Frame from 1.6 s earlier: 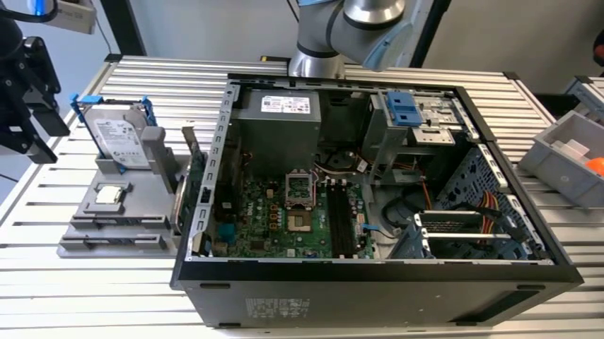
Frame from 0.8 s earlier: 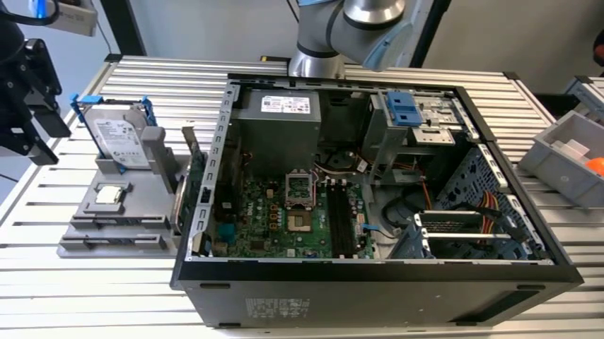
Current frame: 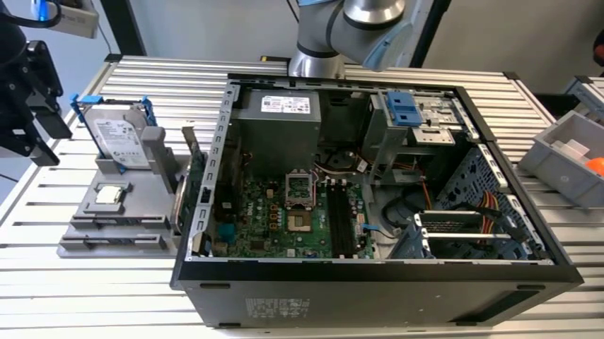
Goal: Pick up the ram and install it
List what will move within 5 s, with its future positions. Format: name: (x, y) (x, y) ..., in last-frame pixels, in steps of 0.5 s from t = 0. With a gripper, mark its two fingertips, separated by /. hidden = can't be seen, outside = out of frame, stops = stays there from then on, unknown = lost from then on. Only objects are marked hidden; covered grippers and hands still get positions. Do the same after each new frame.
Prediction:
gripper: (63, 115)/(36, 172) (64, 117)/(37, 173) (65, 118)/(38, 175) (66, 120)/(39, 176) (66, 121)/(40, 178) (67, 123)/(41, 179) (68, 124)/(42, 180) (69, 125)/(43, 181) (69, 125)/(43, 181) (70, 127)/(45, 183) (73, 130)/(46, 186)

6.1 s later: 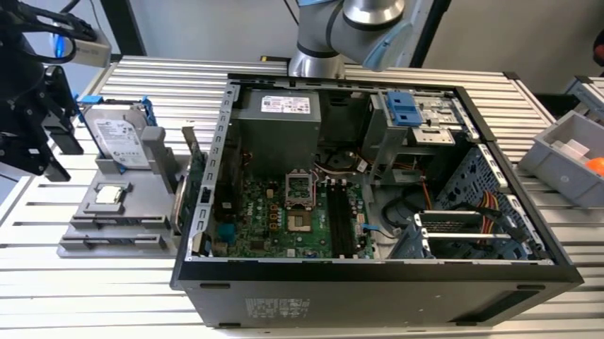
gripper: (76, 133)/(47, 188) (76, 134)/(48, 189) (77, 135)/(49, 190) (78, 136)/(50, 191) (78, 137)/(51, 192) (79, 138)/(52, 193) (79, 139)/(52, 194) (80, 140)/(53, 195) stops

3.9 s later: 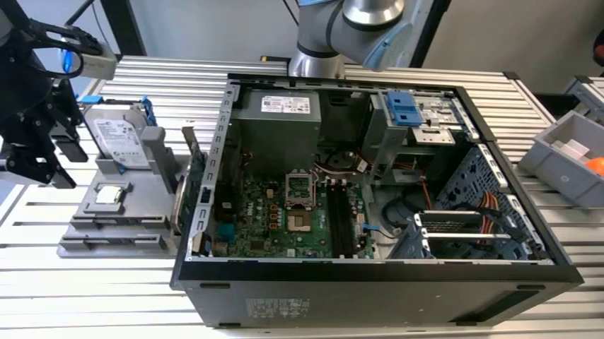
gripper: (81, 141)/(54, 196) (81, 142)/(55, 197) (82, 143)/(56, 198) (83, 144)/(57, 199) (83, 145)/(58, 200) (84, 146)/(58, 201) (85, 147)/(59, 202) (85, 148)/(60, 203) stops

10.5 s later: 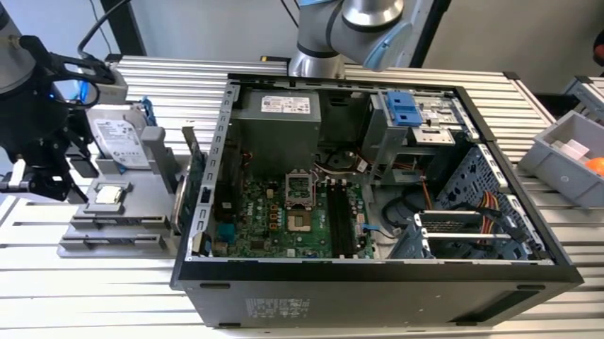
gripper: (91, 157)/(68, 211) (92, 159)/(69, 213) (93, 161)/(71, 215) (95, 163)/(72, 217) (95, 166)/(73, 220) (96, 170)/(74, 223) (97, 173)/(75, 226) (98, 175)/(77, 229) (99, 178)/(78, 231) (101, 180)/(80, 233) (102, 182)/(81, 235)

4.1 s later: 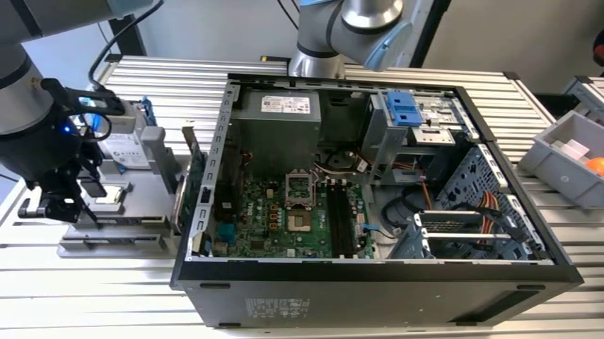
gripper: (100, 178)/(78, 231) (101, 180)/(80, 234) (102, 183)/(82, 236) (103, 185)/(83, 237) (105, 187)/(84, 239) (105, 187)/(85, 239) (105, 191)/(84, 244) (105, 195)/(83, 248) (108, 197)/(86, 250) (114, 199)/(92, 253) (117, 204)/(96, 257)

